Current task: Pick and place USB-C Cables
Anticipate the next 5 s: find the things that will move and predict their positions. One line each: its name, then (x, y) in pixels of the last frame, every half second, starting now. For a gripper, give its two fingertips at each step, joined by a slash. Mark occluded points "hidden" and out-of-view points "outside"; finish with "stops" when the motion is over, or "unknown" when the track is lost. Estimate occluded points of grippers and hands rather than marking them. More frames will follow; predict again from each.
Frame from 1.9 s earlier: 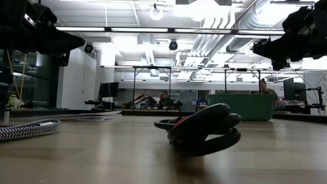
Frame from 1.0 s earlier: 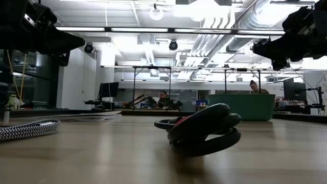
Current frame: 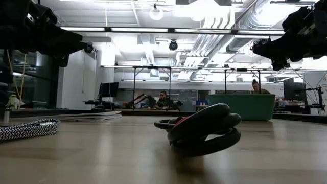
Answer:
robot's left gripper: (89, 46)/(87, 41) (90, 47)/(86, 39) (88, 26)/(85, 16) outside outside outside outside outside outside (15, 33)/outside (4, 101)/outside

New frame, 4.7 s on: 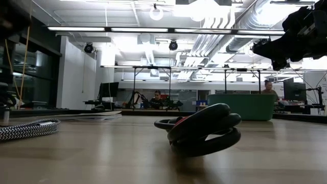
robot's left gripper: (14, 67)/outside (1, 127)/outside outside outside outside outside outside outside outside outside (111, 2)/(110, 2)

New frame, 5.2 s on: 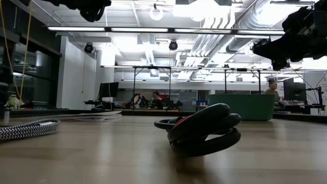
small coiled black cable: (99, 9) (100, 5) (100, 5) (100, 4) (100, 3) (100, 3) (100, 3) (102, 3) (103, 3) (110, 4) (136, 8)
robot's left gripper: (111, 2)/(111, 2) outside outside outside outside outside outside outside outside outside outside
robot's right gripper: (253, 52)/(253, 52) (253, 52)/(253, 52) (253, 52)/(253, 52) (260, 4)/(260, 4) outside outside outside outside outside/(243, 3) outside/(221, 6) outside/(191, 5)

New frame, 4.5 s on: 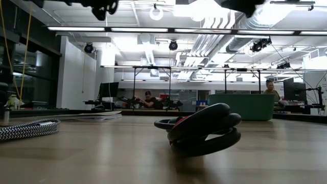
small coiled black cable: (112, 5) (138, 8) (164, 12) (183, 15) (190, 17) (190, 17) (190, 17) (190, 17) (190, 19) (200, 19) (213, 20)
robot's left gripper: outside (151, 0)/(151, 0) (174, 9)/(174, 8) (190, 11)/(190, 10) (192, 11)/(193, 10) (192, 11)/(192, 11) (192, 11)/(193, 11) (192, 11)/(193, 11) (191, 16)/(194, 10) (190, 19)/(194, 10) (166, 17)/(169, 8)
robot's right gripper: outside/(219, 6) outside/(189, 5) outside/(183, 3) outside/(183, 4) outside/(183, 7) outside/(183, 4) outside/(183, 3) (184, 0)/(183, 3) (183, 1)/(183, 4) (183, 1)/(183, 4) outside/(196, 3)

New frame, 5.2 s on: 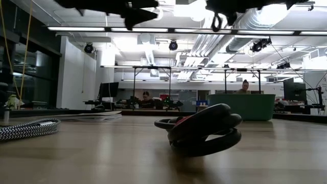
small coiled black cable: (217, 20) (231, 22) (245, 25) (253, 27) (253, 27) (253, 27) (253, 28) (254, 29) (253, 30) (251, 31) (235, 19)
robot's left gripper: (153, 14)/(156, 7) (121, 14)/(122, 7) (115, 7)/outside (115, 7)/outside (111, 31)/(113, 29) (103, 43)/(103, 43) (101, 38)/(101, 38) (92, 38)/(92, 38) (90, 50)/(90, 50) stops
robot's right gripper: (207, 5)/(207, 8) (237, 15)/(236, 17) (243, 12)/(242, 15) (243, 12)/(242, 14) (243, 12)/(242, 15) (243, 12)/(242, 15) (243, 13)/(242, 16) (243, 15)/(242, 18) (243, 16)/(242, 18) (243, 16)/(242, 18) (225, 6)/(225, 7)

